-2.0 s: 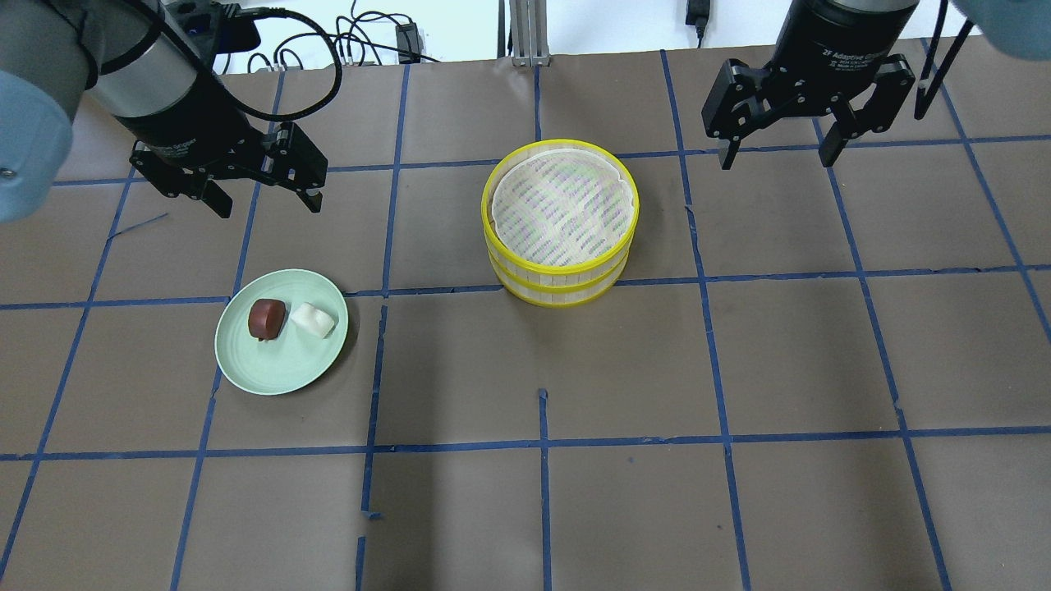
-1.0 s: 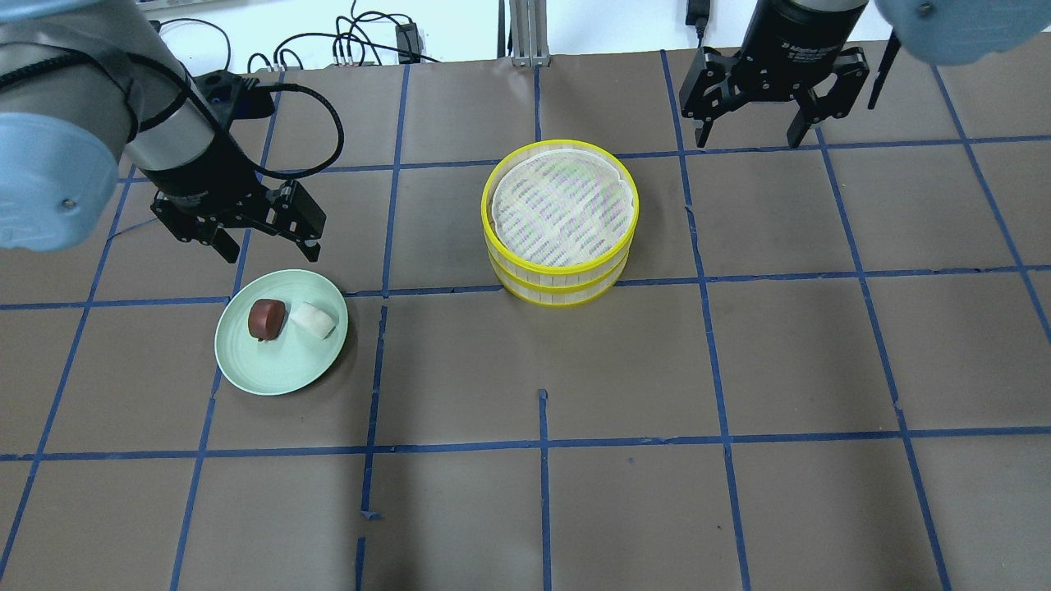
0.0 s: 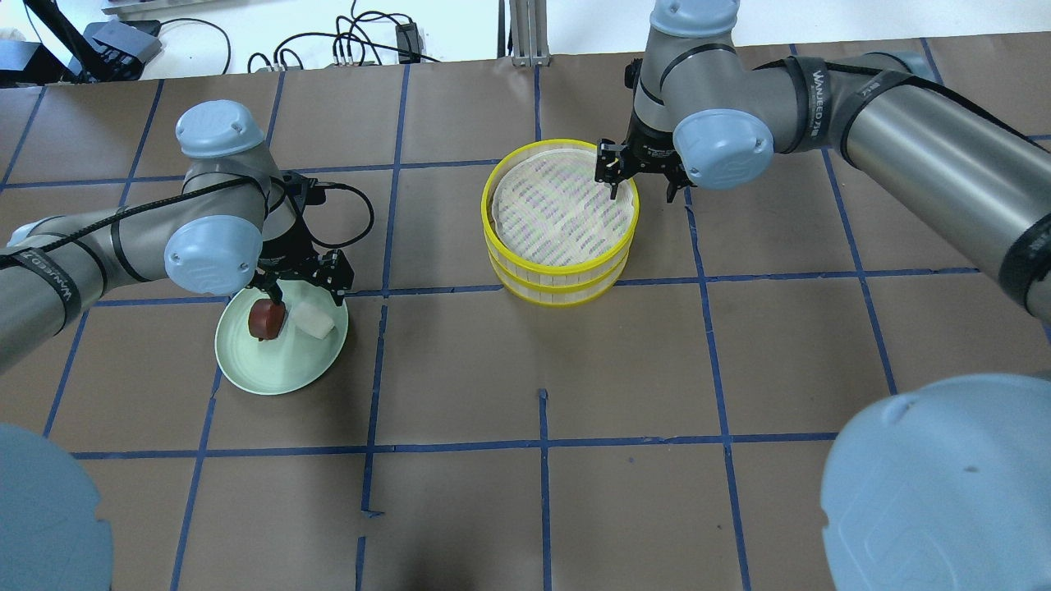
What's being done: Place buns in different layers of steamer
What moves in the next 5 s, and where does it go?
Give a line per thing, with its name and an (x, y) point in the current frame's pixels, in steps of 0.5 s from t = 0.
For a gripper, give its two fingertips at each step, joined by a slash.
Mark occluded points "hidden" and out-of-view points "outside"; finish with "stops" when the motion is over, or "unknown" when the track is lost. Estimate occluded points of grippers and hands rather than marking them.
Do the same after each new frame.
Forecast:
yellow-rimmed steamer tier: (560, 215) (562, 213) (566, 207) (608, 194) (703, 194) (762, 195) (748, 194) (686, 178) (613, 185) (572, 199) (560, 205)
white bun: (314, 320) (313, 321) (309, 299) (343, 246) (451, 224) (521, 213) (525, 220) (525, 220) (525, 220) hidden hidden
robot's left gripper: (284, 302)/(339, 302) (302, 315)/(331, 315) (306, 277)/(312, 277) (359, 215)/(363, 214) (476, 196)/(480, 194) (529, 212)/(541, 206) (447, 203)/(505, 198) (283, 245)/(343, 254) (225, 318)/(282, 325) (238, 327)/(283, 332) (255, 304)/(262, 305)
robot's right gripper: (614, 193)/(667, 197) (631, 201)/(648, 202) (642, 203)/(648, 203) (722, 172)/(728, 172) (827, 165)/(833, 164) (835, 175)/(841, 174) (836, 171)/(842, 170) (781, 163)/(787, 163) (660, 183)/(666, 184) (637, 198)/(642, 199) (633, 205)/(639, 205)

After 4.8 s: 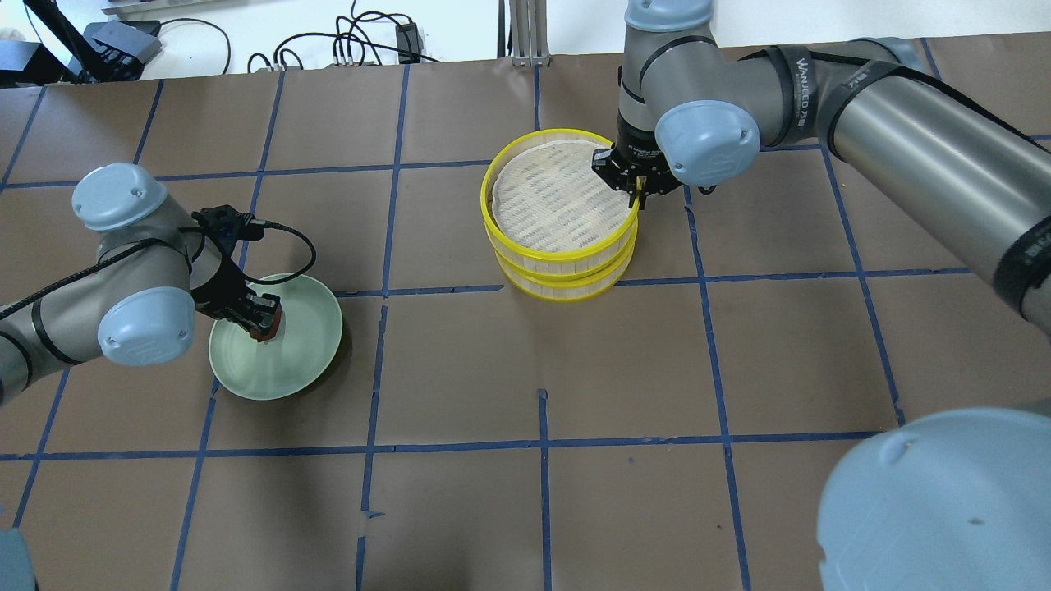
brown bun: (266, 322) (263, 283) (335, 210) (384, 189) (416, 177) (443, 173) (491, 176) (540, 188) (586, 196) (601, 211) (607, 216)
robot's left gripper: (251, 325)/(272, 328) (262, 268)/(268, 268) (327, 213)/(333, 213) (384, 190)/(390, 189) (417, 178)/(422, 176) (452, 173)/(458, 171) (513, 182)/(518, 179) (553, 176)/(560, 171) (535, 191)/(579, 162) (448, 164)/(511, 156) (304, 190)/(377, 186)
robot's right gripper: (634, 202)/(640, 203) (633, 206)/(639, 207) (636, 206)/(641, 206) (637, 205)/(643, 205) (637, 205)/(644, 206) (630, 202)/(654, 204) (672, 160)/(716, 164) (734, 159)/(793, 160) (730, 170)/(807, 166) (724, 168)/(812, 161) (726, 164)/(814, 156)

